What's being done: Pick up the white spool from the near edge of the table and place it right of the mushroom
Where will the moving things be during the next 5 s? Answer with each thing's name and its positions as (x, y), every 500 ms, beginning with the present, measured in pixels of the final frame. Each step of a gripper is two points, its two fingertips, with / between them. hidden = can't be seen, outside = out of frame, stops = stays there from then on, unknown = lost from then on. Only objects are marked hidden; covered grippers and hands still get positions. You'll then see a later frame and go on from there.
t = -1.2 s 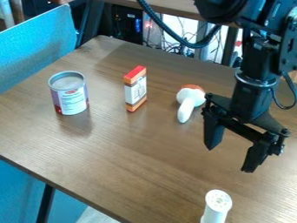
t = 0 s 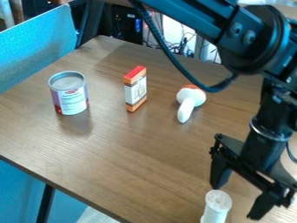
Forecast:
white spool: (216, 212) (216, 218) (216, 221) (217, 221) (229, 190) (244, 144) (238, 132) (231, 129) (227, 131) stops
black robot gripper: (215, 188)/(252, 218) (209, 201)/(246, 221) (203, 212)/(239, 221) (200, 218)/(230, 221) (213, 186)/(239, 197) (229, 142)/(253, 154) (225, 129)/(246, 140) (219, 126)/(239, 137) (215, 126)/(238, 139) (199, 123)/(229, 141) (175, 120)/(208, 142)

